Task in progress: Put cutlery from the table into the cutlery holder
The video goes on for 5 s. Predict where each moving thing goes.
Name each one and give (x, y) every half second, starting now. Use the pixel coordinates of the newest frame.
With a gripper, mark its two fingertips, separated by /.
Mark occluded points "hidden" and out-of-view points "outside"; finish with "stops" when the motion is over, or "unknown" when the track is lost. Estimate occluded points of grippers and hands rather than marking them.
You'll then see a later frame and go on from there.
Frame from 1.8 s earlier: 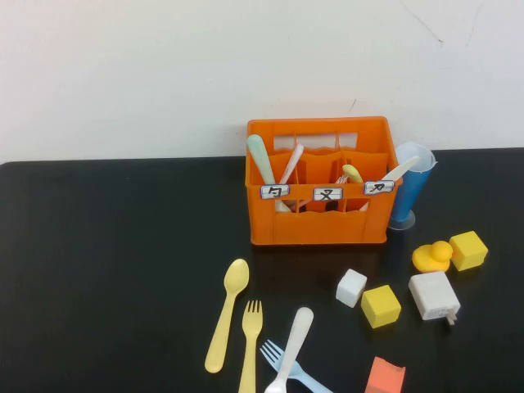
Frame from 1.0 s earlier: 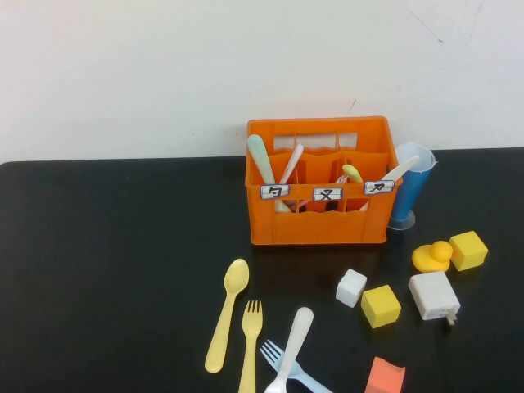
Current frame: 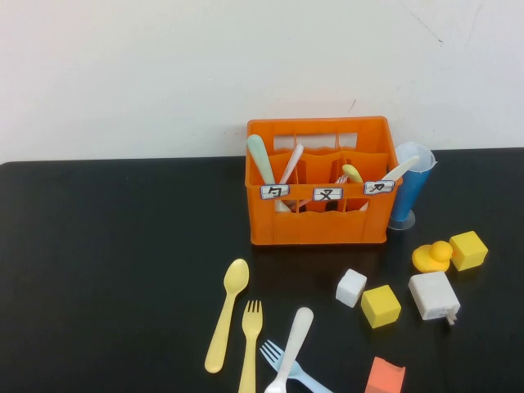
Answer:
yellow plastic spoon: (227, 315) (227, 315) (227, 315) (227, 315) (227, 315) (227, 315) (227, 315) (222, 269) (240, 185) (257, 121) (267, 137)
robot's left gripper: outside outside (22, 345)/(22, 345) (106, 297)/(106, 297) (192, 286)/(218, 298) (229, 301)/(253, 310) (233, 304)/(254, 311) (237, 263)/(244, 264) (220, 118)/(228, 119) (261, 105)/(268, 106) (263, 130)/(289, 135)

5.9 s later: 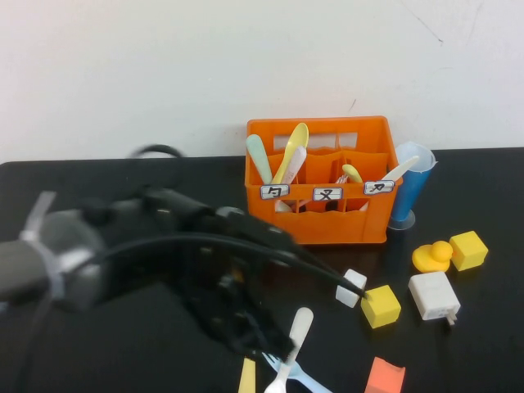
white plastic utensil: (288, 359) (288, 359) (288, 359) (290, 359) (291, 358) (309, 275) (327, 191) (345, 108) (341, 124) (337, 141) (335, 148)
yellow plastic fork: (250, 353) (250, 353) (250, 353) (250, 353) (250, 353) (245, 353) (241, 353) (237, 353) stops
robot's left gripper: (254, 345)/(264, 351) (311, 354)/(331, 370) (310, 359)/(330, 373) (299, 347)/(319, 359) (303, 355)/(320, 364) (301, 332)/(311, 338) (308, 214)/(320, 219) (340, 96)/(354, 100) (332, 69)/(344, 71) (326, 113)/(347, 118) (289, 119)/(312, 123)

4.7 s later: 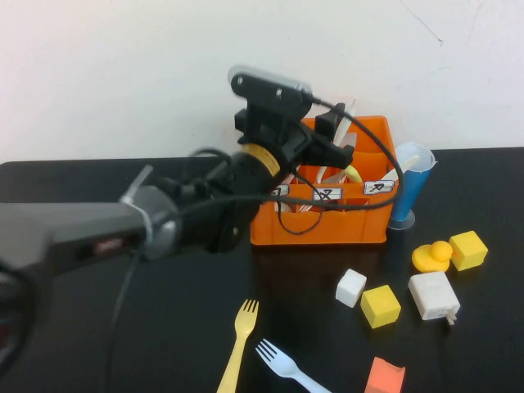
white plastic utensil: (335, 147) (335, 149) (335, 149) (335, 149) (335, 149) (335, 149) (335, 149) (335, 149) (335, 149) (332, 154) (324, 165)
yellow plastic fork: (237, 353) (237, 353) (237, 353) (237, 353) (237, 353) (238, 336) (251, 283) (272, 181) (295, 131) (309, 126) (311, 168)
light blue plastic fork: (298, 374) (298, 374) (298, 374) (296, 376) (284, 379) stops
robot's left gripper: (324, 105)/(351, 111) (242, 195)/(255, 199) (228, 324)/(257, 340) (243, 337)/(272, 351) (251, 343)/(266, 350) (254, 325)/(269, 332) (260, 262)/(276, 269) (269, 162)/(286, 169) (278, 99)/(296, 105) (318, 98)/(334, 103) (317, 120)/(339, 127)

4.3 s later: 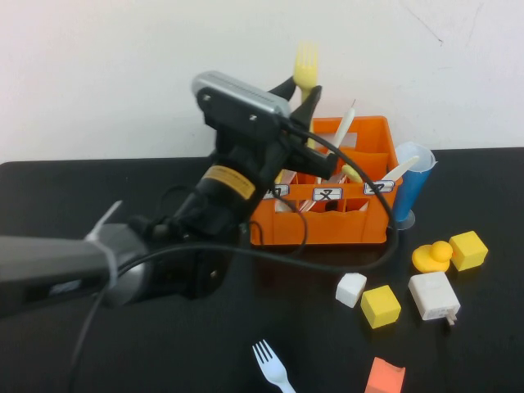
white plastic utensil: (335, 149) (327, 160) (323, 169) stops
yellow plastic fork: (309, 110) (310, 151) (311, 176) stops
robot's left gripper: (306, 88)/(322, 93) (319, 119)/(334, 125) (303, 106)/(328, 114) (223, 168)/(223, 169) (138, 263)/(138, 263) (12, 315)/(12, 315) outside outside stops

